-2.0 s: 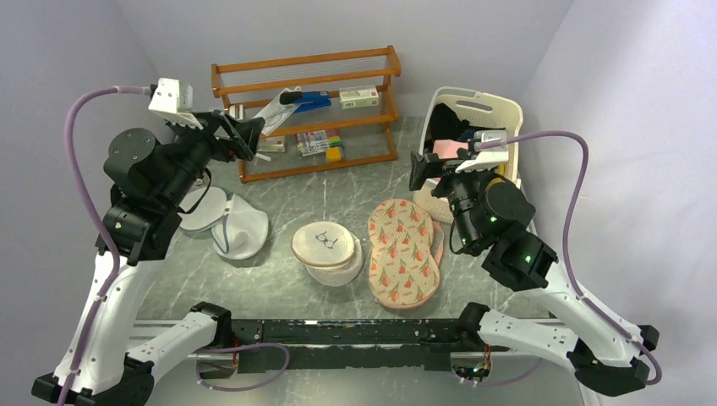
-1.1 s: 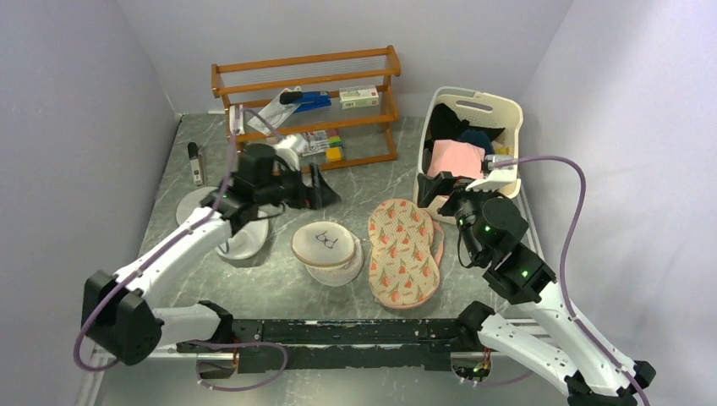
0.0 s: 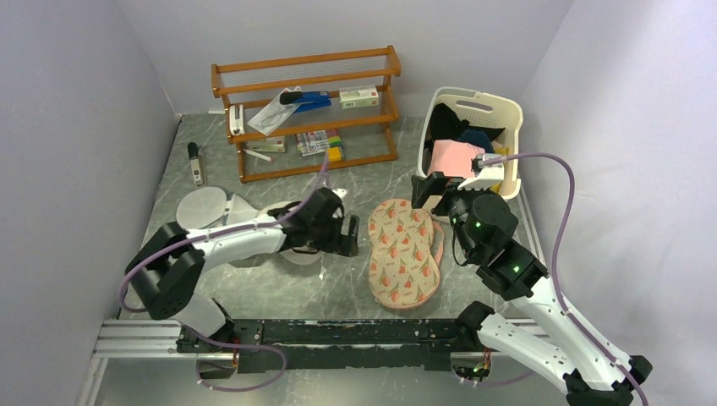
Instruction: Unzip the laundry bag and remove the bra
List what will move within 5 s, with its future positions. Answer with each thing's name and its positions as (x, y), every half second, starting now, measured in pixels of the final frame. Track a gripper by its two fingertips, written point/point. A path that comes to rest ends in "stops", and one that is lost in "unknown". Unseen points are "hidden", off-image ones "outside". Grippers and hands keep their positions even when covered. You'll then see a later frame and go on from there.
peach floral laundry bag: (404, 253) (404, 253) (406, 253) (380, 242) (357, 229) (351, 223) (352, 222) (355, 221) (357, 219) (356, 217) (352, 216)
robot's left gripper: (333, 247)/(359, 254) (353, 246)/(374, 252) (377, 264)/(386, 267) (362, 250)/(362, 250) (340, 226)/(340, 226) (339, 217)/(339, 217) (340, 218)/(340, 218) (341, 216)/(341, 216) (343, 215)/(343, 215) (343, 218)/(343, 218) (335, 215)/(335, 215)
robot's right gripper: (414, 175)/(451, 177) (412, 177)/(449, 178) (412, 183)/(448, 185) (383, 196)/(416, 189) (344, 235)/(368, 222) (354, 254)/(370, 245) (355, 265)/(368, 258) (353, 272)/(363, 268) (352, 252)/(362, 250) (355, 250)/(359, 249) (366, 251)/(367, 251)

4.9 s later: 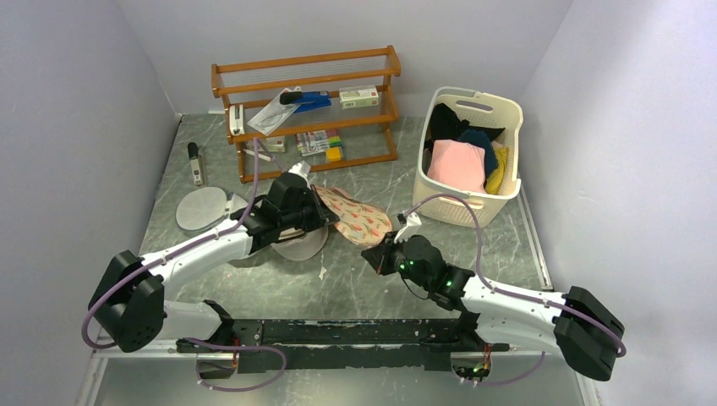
robot's left gripper: (337, 217)/(337, 217) (335, 215)/(335, 215) (342, 218)/(360, 223) (349, 223)/(369, 237) (360, 219)/(380, 238) (365, 229)/(378, 241) (369, 238)/(369, 238) (368, 240)/(368, 240) (364, 240)/(368, 244) (357, 234)/(375, 251) (365, 242)/(367, 244)
robot's right gripper: (363, 252)/(364, 251) (377, 242)/(378, 241) (376, 241)/(377, 241) (376, 241)/(378, 241) (377, 242)/(378, 242) (376, 242)/(377, 241) (377, 241)/(378, 240) (398, 238)/(400, 238) (390, 240)/(391, 240) (368, 244)/(369, 244) (369, 245)/(370, 244)

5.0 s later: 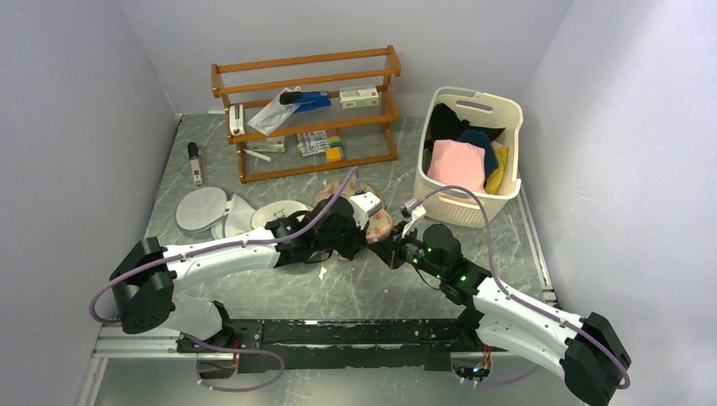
peach floral laundry bag: (355, 219) (353, 218) (368, 218) (364, 222) (364, 224) (363, 224) (361, 225) (363, 226) (366, 228) (365, 231) (363, 234)
robot's left gripper: (366, 243)/(366, 243) (361, 244)/(361, 244) (353, 248)/(359, 254) (360, 235)/(374, 249) (364, 238)/(369, 243) (362, 240)/(363, 241) (352, 244)/(353, 245) (345, 247)/(346, 248) (342, 245)/(357, 257) (364, 235)/(379, 248) (367, 241)/(367, 242)
robot's right gripper: (369, 245)/(370, 244) (384, 236)/(386, 236) (384, 238)/(385, 238) (373, 242)/(374, 241) (372, 243)/(374, 242) (375, 243)/(376, 242) (381, 240)/(382, 240) (384, 239)/(386, 239) (383, 234)/(385, 234) (378, 237)/(379, 236) (377, 239)/(378, 238)

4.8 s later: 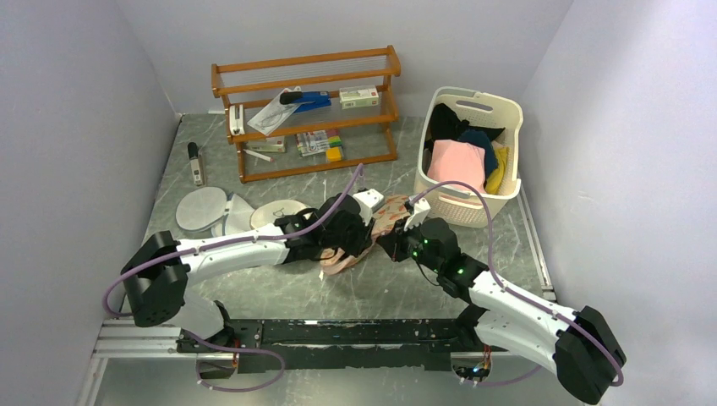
peach floral laundry bag: (364, 233) (360, 236) (358, 239) (358, 244) (355, 247) (353, 248) (350, 251) (350, 255) stops
black bra: hidden hidden hidden (355, 249) (353, 252) (352, 252) (350, 255) (350, 259) stops
robot's left gripper: (367, 240)/(372, 244) (361, 244)/(361, 244) (353, 251)/(353, 251) (352, 248)/(365, 259) (376, 228)/(393, 242) (386, 233)/(387, 234) (379, 237)/(379, 237) (370, 234)/(386, 248) (382, 228)/(397, 240) (392, 232)/(392, 232) (390, 236)/(390, 236)
robot's right gripper: (377, 238)/(378, 238) (384, 239)/(385, 238) (398, 233)/(399, 233) (397, 228)/(398, 228) (392, 230)/(393, 230) (392, 232)/(393, 232) (403, 229)/(404, 229) (398, 233)/(399, 233) (393, 235)/(394, 235) (395, 234)/(396, 233) (403, 229)/(404, 229)

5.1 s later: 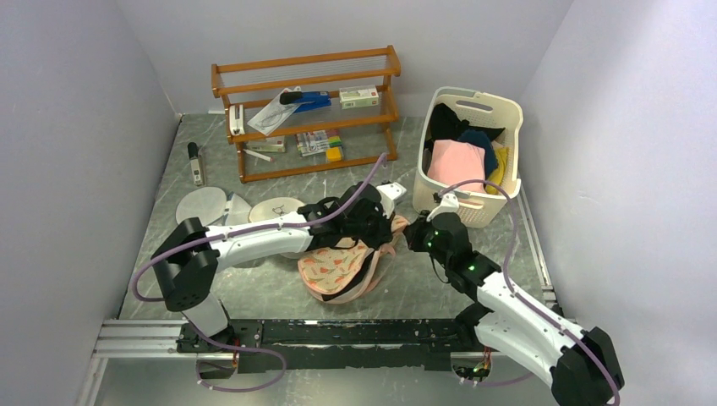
peach floral laundry bag: (348, 259) (354, 257) (350, 253) (337, 255) (336, 255) (334, 256) (332, 256) (333, 256) (342, 256) (349, 258) (350, 258)
round white mesh bag with beige trim: (283, 228) (283, 228) (279, 223) (271, 214) stops
white mesh bag with blue trim: (223, 222) (223, 222) (217, 221) (207, 220) stops
black bra: (348, 262) (354, 260) (350, 256) (336, 257) (334, 258) (333, 258) (331, 257) (332, 257) (340, 257) (348, 259) (348, 259)
robot's left gripper: (391, 238)/(391, 238) (404, 236)/(404, 236) (388, 233)/(389, 234) (361, 233)/(378, 250) (372, 232)/(382, 242) (376, 237)/(376, 237) (370, 233)/(370, 233) (373, 233)/(373, 233) (380, 236)/(382, 239) (357, 206)/(380, 220) (311, 123)/(339, 132)
robot's right gripper: (405, 228)/(406, 228) (415, 233)/(416, 233) (403, 234)/(404, 234) (382, 241)/(383, 241) (381, 242)/(382, 242) (386, 239)/(386, 239) (392, 236)/(393, 235) (389, 231)/(390, 231) (400, 223)/(409, 224) (404, 216)/(425, 217) (389, 215)/(416, 210)

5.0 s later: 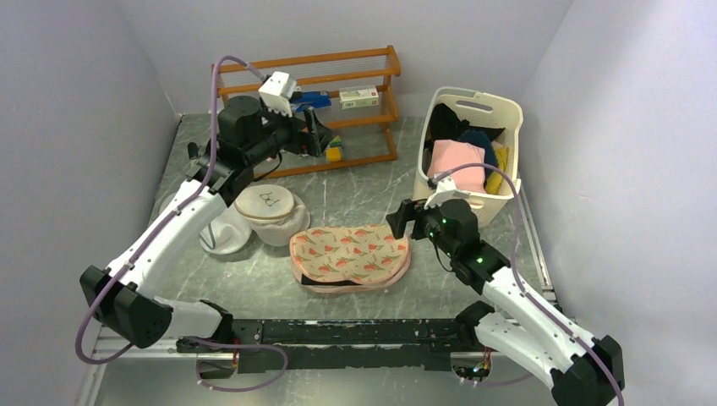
robot's left gripper: (307, 124)/(335, 133) (274, 131)/(304, 139) (266, 129)/(296, 134) stops
robot's right gripper: (387, 216)/(414, 210) (339, 263)/(362, 241) (333, 287)/(341, 267) (339, 280)/(342, 271) (335, 277)/(337, 270) (338, 259)/(339, 258) (349, 210)/(350, 209) (349, 191)/(355, 185) (345, 193)/(368, 173) (345, 239)/(373, 217) (339, 276)/(357, 254)

